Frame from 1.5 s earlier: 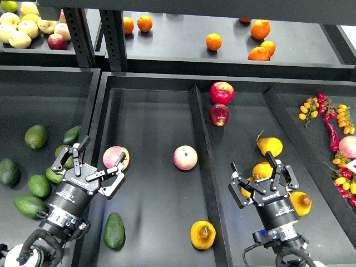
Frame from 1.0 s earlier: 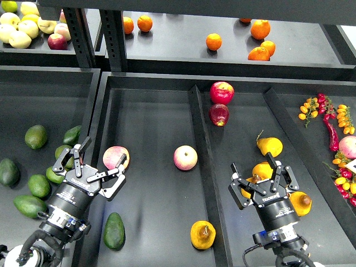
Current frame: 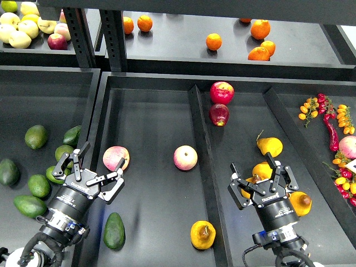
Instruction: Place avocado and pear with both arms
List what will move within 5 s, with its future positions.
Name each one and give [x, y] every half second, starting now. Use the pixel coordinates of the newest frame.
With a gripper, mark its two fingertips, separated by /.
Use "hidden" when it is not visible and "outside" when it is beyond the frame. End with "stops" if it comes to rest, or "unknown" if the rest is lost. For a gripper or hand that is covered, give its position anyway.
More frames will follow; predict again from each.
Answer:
robot's left gripper: [93, 145]/[124, 160] [97, 147]/[127, 162] [99, 147]/[129, 163] [100, 145]/[131, 162] [138, 140]/[156, 172] [136, 140]/[125, 172] [144, 168]/[117, 184] [145, 200]/[113, 200] [150, 212]/[119, 207] [142, 214]/[112, 206] [126, 212]/[96, 205]
robot's right gripper: [263, 160]/[232, 168] [263, 160]/[232, 168] [263, 160]/[233, 168] [263, 160]/[233, 168] [258, 152]/[229, 160] [266, 129]/[236, 135] [267, 103]/[237, 110] [267, 95]/[237, 102] stops

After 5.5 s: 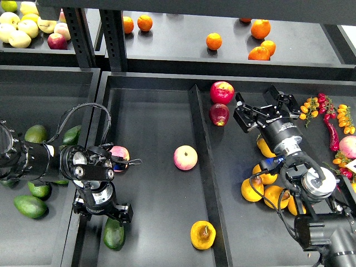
dark green avocado: [114, 231] [114, 231] [114, 231] [114, 232] [118, 230] [140, 201] [129, 165] [107, 149] [50, 154] [49, 158] [38, 160]
robot's left gripper: [119, 219]/[89, 214] [118, 221]/[88, 217] [124, 230]/[94, 228] [121, 229]/[97, 228] [116, 231]/[108, 231] [139, 202]/[132, 203] [133, 163]/[126, 165] [69, 129]/[61, 133] [50, 148]/[40, 156] [49, 153]/[32, 167] [59, 149]/[36, 168]
robot's right gripper: [268, 95]/[238, 101] [267, 95]/[237, 101] [267, 95]/[237, 101] [267, 95]/[237, 101] [267, 95]/[237, 102] [270, 88]/[239, 95] [270, 87]/[239, 94] [270, 87]/[239, 94] [270, 94]/[239, 100] [269, 100]/[239, 106] [269, 101]/[239, 108]

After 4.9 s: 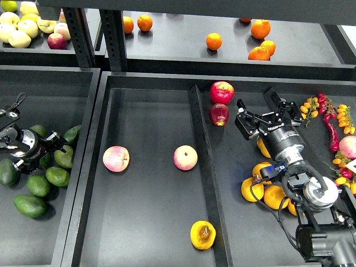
dark green avocado: [42, 160] [24, 162] stops
robot's left gripper: [57, 150]/[37, 168] [70, 117]/[58, 143] [82, 98]/[90, 127] [83, 88]/[107, 112] [77, 100]/[106, 120] [72, 114]/[101, 133] [81, 121]/[109, 140] [96, 116]/[123, 137] [97, 116]/[124, 138] stops
robot's right gripper: [269, 101]/[239, 107] [267, 105]/[237, 111] [260, 118]/[231, 125] [250, 129]/[227, 152] [235, 138]/[227, 172] [215, 175]/[224, 206] [211, 200]/[223, 229] [209, 214]/[223, 241] [202, 214]/[213, 238] [202, 221]/[210, 238] [202, 226]/[205, 233]

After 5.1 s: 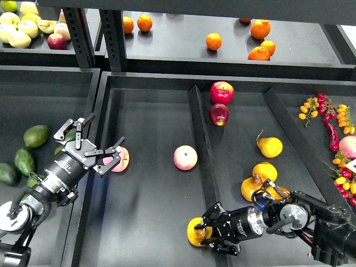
yellow pear: [199, 232] [186, 209] [245, 208] [269, 220] [271, 222] [273, 224] [271, 222] stops
robot's left gripper: [99, 118]/[125, 140] [98, 120]/[125, 142] [102, 122]/[128, 144] [103, 124]/[129, 147] [103, 124]/[129, 147] [105, 128]/[130, 151] [106, 129]/[132, 152] [107, 132]/[133, 155] [110, 127]/[135, 150] [113, 116]/[138, 140] [107, 124]/[132, 146]
robot's right gripper: [200, 225]/[202, 231] [193, 193]/[194, 199] [253, 192]/[254, 198] [274, 215]/[275, 222] [276, 216]/[277, 227] [277, 216]/[279, 229] [279, 209]/[283, 232] [278, 178]/[280, 207] [253, 113]/[237, 141] [238, 114]/[214, 134] [240, 136]/[215, 153]

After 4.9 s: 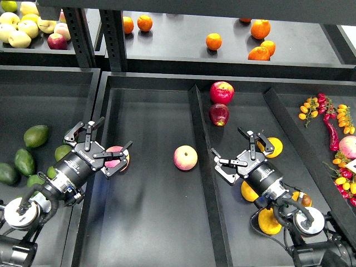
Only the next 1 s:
robot's left gripper: [108, 121]/[133, 143] [110, 127]/[134, 148] [117, 96]/[142, 120]
robot's right gripper: [239, 133]/[214, 151] [236, 139]/[211, 155] [235, 128]/[207, 145]

